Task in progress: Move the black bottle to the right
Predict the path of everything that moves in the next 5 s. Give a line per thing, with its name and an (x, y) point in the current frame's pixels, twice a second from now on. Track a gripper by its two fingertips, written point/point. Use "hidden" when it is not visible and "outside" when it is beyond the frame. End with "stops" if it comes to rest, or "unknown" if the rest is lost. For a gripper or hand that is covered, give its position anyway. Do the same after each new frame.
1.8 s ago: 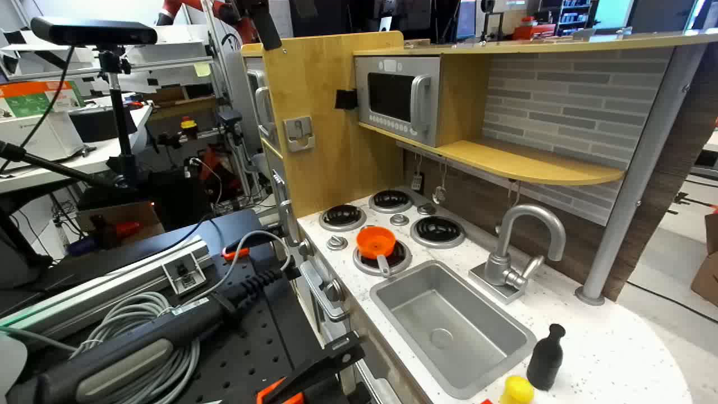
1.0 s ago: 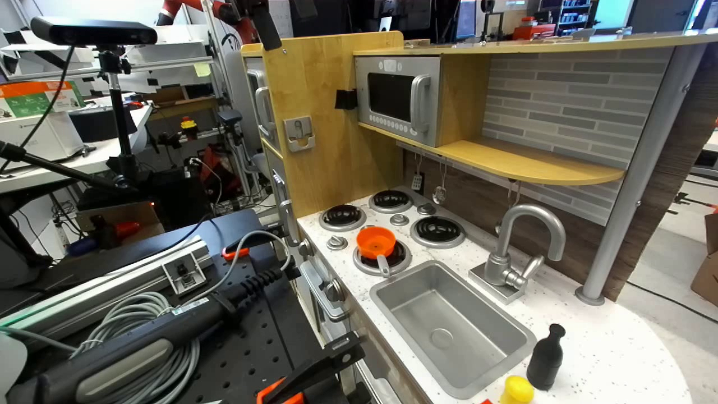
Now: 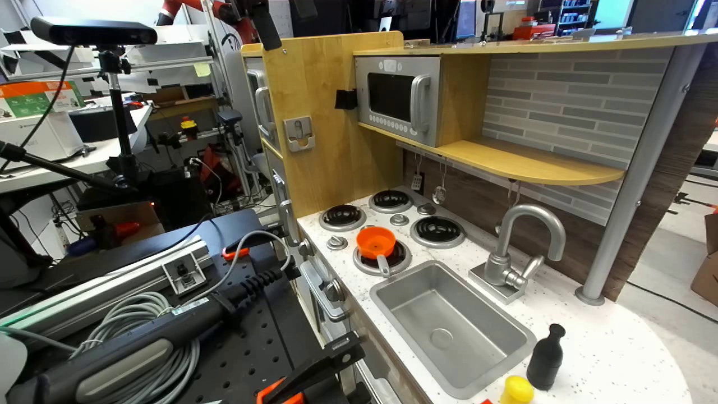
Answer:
gripper: (309, 16)/(277, 44) (309, 16)/(277, 44) (309, 16)/(277, 44) (309, 16)/(277, 44) (314, 12)/(283, 41) (363, 71)/(325, 81) (411, 180)/(365, 166) (454, 237)/(403, 212) (509, 226)/(448, 198) (582, 282)/(496, 233) (602, 358)/(508, 296)

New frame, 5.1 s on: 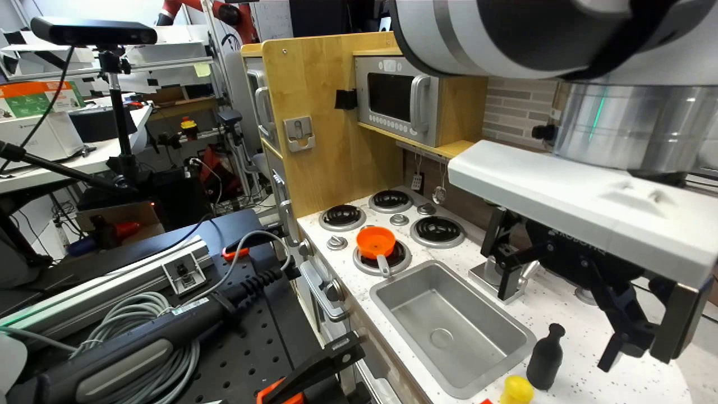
black bottle: (545, 359) (545, 359) (545, 359) (545, 359) (545, 359) (538, 350) (529, 338) (534, 342) (567, 378) hidden (635, 403)
gripper: (604, 363)/(510, 300) (616, 396)/(525, 329) outside/(538, 356) (606, 383)/(530, 327) (587, 363)/(522, 318) (555, 349)/(531, 334) (535, 331)/(522, 324) (541, 317)/(526, 310) (579, 362)/(561, 352) outside/(591, 397) outside/(622, 401)

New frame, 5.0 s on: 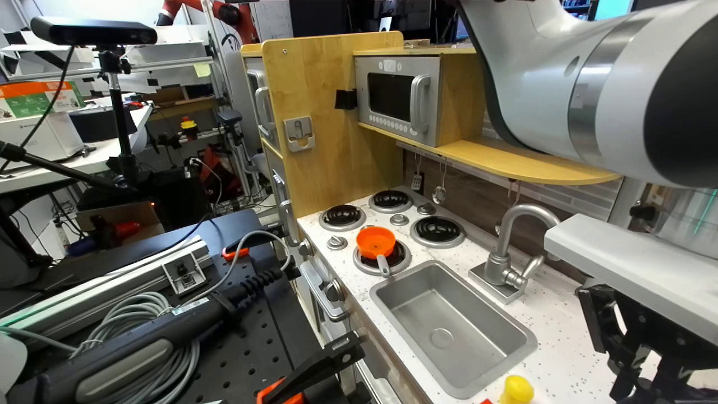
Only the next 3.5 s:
gripper: outside/(622, 401) outside outside/(644, 401) (651, 401)/(631, 384) outside/(600, 370) outside/(626, 349) (683, 276)/(583, 234) (503, 195)/(447, 175)

